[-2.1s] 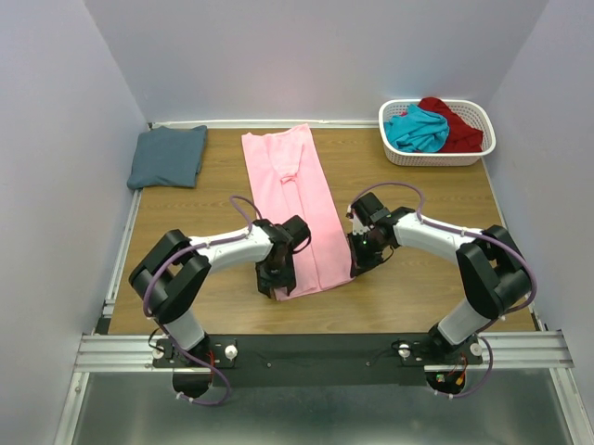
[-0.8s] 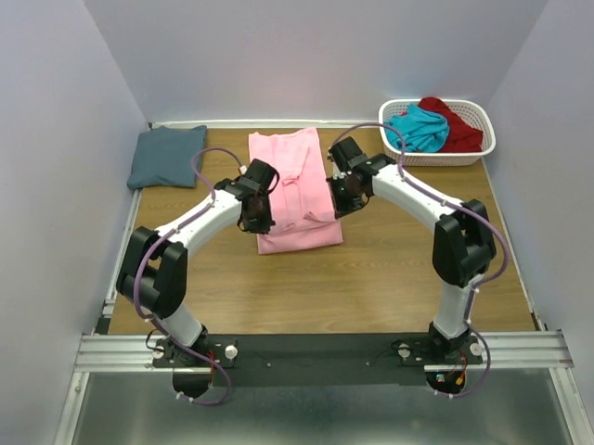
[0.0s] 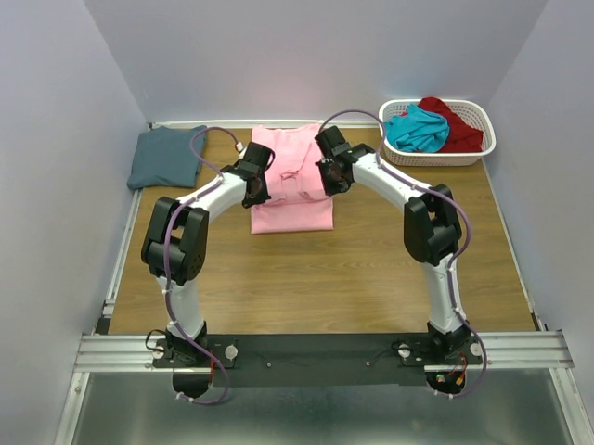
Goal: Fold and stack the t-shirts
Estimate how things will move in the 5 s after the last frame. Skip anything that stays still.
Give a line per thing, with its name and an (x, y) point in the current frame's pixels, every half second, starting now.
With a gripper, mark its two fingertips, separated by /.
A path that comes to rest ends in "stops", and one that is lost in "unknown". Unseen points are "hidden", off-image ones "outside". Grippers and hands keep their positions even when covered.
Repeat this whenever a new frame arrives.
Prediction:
pink t-shirt: (291, 180) (289, 175) (287, 173) (284, 172) (283, 172) (283, 172) (297, 200) (307, 221) (309, 215) stops
robot's left gripper: (258, 201)/(258, 201) (254, 196)/(254, 196) (254, 194)/(254, 194) (243, 192)/(250, 190) (230, 184)/(249, 176) (244, 213)/(254, 209) (249, 226)/(259, 222) (267, 268)/(282, 265) (273, 236)/(280, 233) (270, 224)/(282, 219) (268, 250)/(276, 248)
robot's right gripper: (331, 194)/(331, 194) (327, 187)/(327, 187) (325, 188)/(325, 188) (324, 187)/(329, 185) (313, 184)/(322, 181) (303, 208)/(306, 207) (313, 234)/(316, 234) (338, 263)/(343, 263) (341, 235)/(344, 236) (345, 219)/(348, 221) (341, 260)/(345, 262)

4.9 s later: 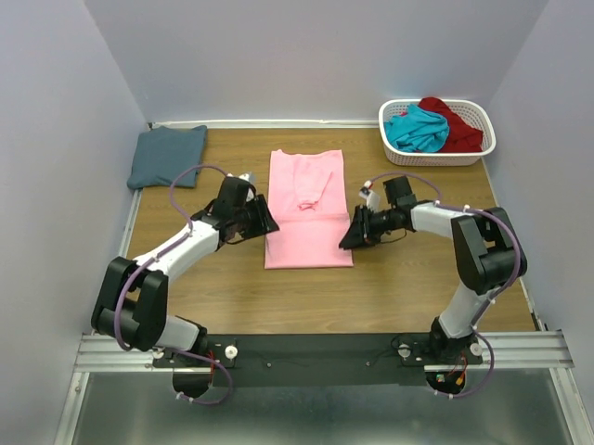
pink t-shirt: (308, 211) (311, 213) (312, 214) (312, 214) (312, 214) (310, 214) (311, 214) (312, 215) (314, 223) (309, 233) (307, 233)
robot's left gripper: (268, 232)/(278, 228) (267, 258)/(274, 256) (256, 257)/(277, 253) (258, 265)/(281, 263) (256, 266)/(279, 263) (258, 265)/(281, 262) (266, 270)/(282, 268) (280, 268)/(280, 268) (278, 272)/(278, 272) (285, 308)/(285, 308) (267, 239)/(267, 239)
robot's right gripper: (340, 245)/(344, 246) (345, 263)/(349, 265) (345, 248)/(356, 250) (349, 265)/(366, 266) (350, 266)/(363, 266) (351, 266)/(351, 266) (351, 266)/(351, 266) (351, 266)/(351, 266) (357, 269)/(357, 269) (374, 287)/(374, 287) (337, 221)/(337, 221)

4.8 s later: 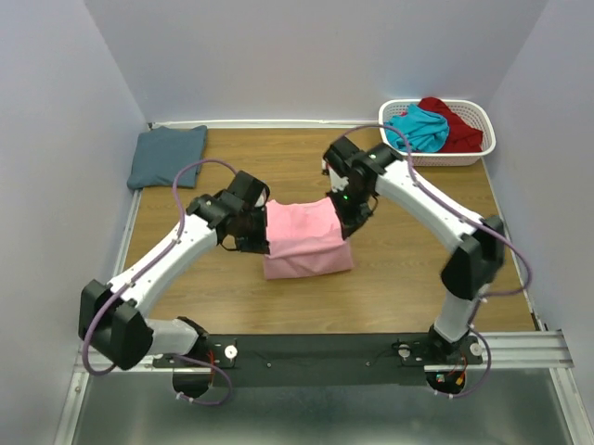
pink t-shirt: (306, 238) (307, 225) (309, 221) (310, 218) (311, 217) (312, 216) (313, 216) (313, 216) (313, 216) (316, 214) (320, 212)
robot's left gripper: (270, 252)/(270, 252) (270, 220)/(270, 220) (276, 209)/(276, 209) (278, 206)/(278, 206) (277, 207)/(277, 207) (265, 198)/(287, 197) (248, 192)/(270, 188) (242, 217)/(265, 213) (258, 209)/(275, 207) (285, 188)/(292, 187) (288, 189)/(295, 188)
robot's right gripper: (345, 236)/(345, 236) (346, 219)/(346, 219) (351, 222)/(351, 222) (351, 225)/(351, 225) (351, 222)/(351, 222) (346, 210)/(359, 208) (309, 219)/(314, 217) (324, 203)/(329, 201) (342, 188)/(347, 187) (337, 206)/(341, 206) (354, 204)/(357, 206)

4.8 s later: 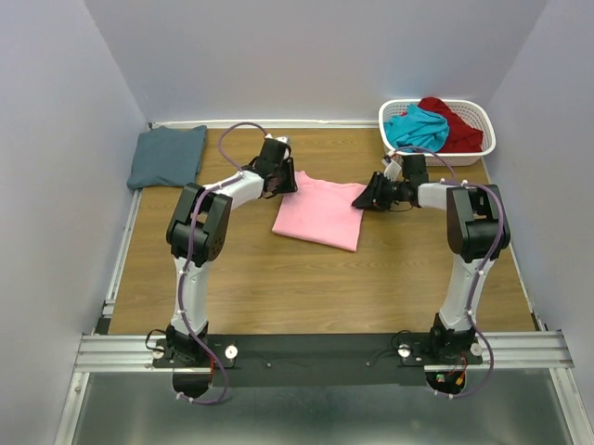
pink t-shirt: (320, 211) (319, 212) (319, 213) (311, 228) (299, 233) stops
robot's left gripper: (289, 189)/(295, 188) (277, 176)/(296, 174) (292, 207)/(309, 206) (271, 225)/(288, 225) (250, 217)/(270, 215) (284, 217)/(303, 212) (296, 220)/(311, 215) (296, 219)/(308, 214) (299, 211)/(311, 207) (300, 217)/(306, 215) (301, 217)/(301, 217)
robot's right gripper: (353, 205)/(356, 206) (355, 197)/(360, 200) (330, 228)/(338, 228) (292, 275)/(300, 274) (306, 243)/(315, 241) (337, 217)/(346, 216) (337, 212)/(347, 211) (337, 214)/(346, 213) (336, 216)/(346, 215) (336, 217)/(345, 216) (325, 206)/(334, 205)

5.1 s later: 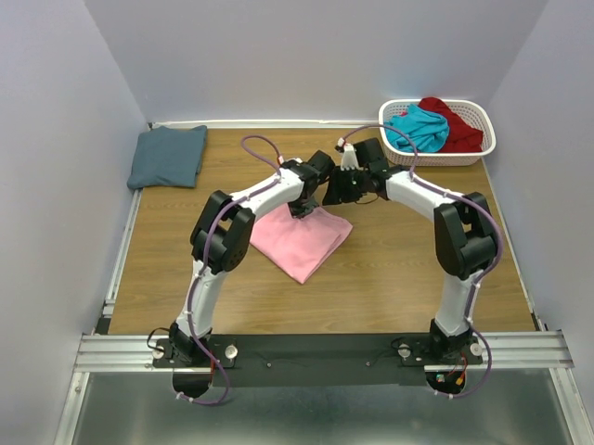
robot's left gripper: (300, 217)/(300, 217) (296, 216)/(296, 216) (296, 214)/(296, 214) (296, 212)/(296, 212) (300, 208)/(300, 208) (303, 204)/(303, 204) (306, 203)/(306, 203) (305, 211)/(305, 211) (307, 211)/(307, 211) (311, 209)/(311, 209) (312, 208)/(312, 208)
robot's right gripper: (323, 203)/(331, 202) (312, 210)/(313, 209) (307, 220)/(307, 220) (305, 223)/(305, 223) (305, 223)/(305, 223) (305, 223)/(305, 223) (305, 223)/(305, 223) (306, 222)/(306, 222) (313, 216)/(318, 216) (332, 200)/(341, 199) (333, 215)/(342, 215)

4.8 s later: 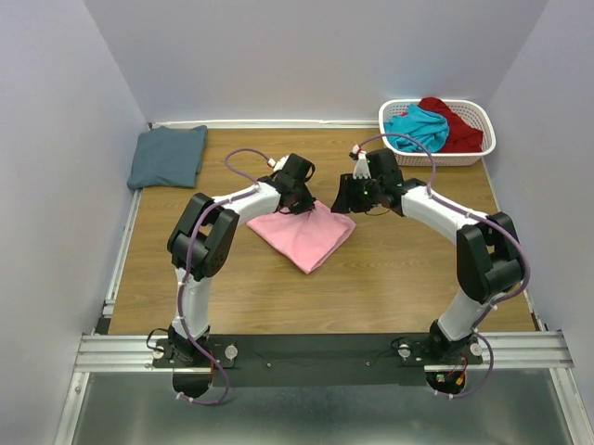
robot's left gripper: (312, 207)/(312, 207) (313, 208)/(313, 208) (312, 208)/(312, 208) (301, 207)/(308, 203) (292, 195)/(295, 193) (286, 205)/(286, 205) (281, 207)/(281, 207) (278, 210)/(278, 210) (270, 199)/(274, 196) (269, 250)/(270, 250) (257, 248)/(263, 244)
robot's right gripper: (332, 210)/(341, 209) (336, 225)/(345, 224) (347, 230)/(347, 230) (351, 230)/(351, 230) (350, 221)/(350, 221) (352, 213)/(352, 213) (340, 198)/(350, 197) (336, 205)/(342, 207) (336, 198)/(341, 200) (335, 250)/(338, 252) (337, 236)/(342, 238)

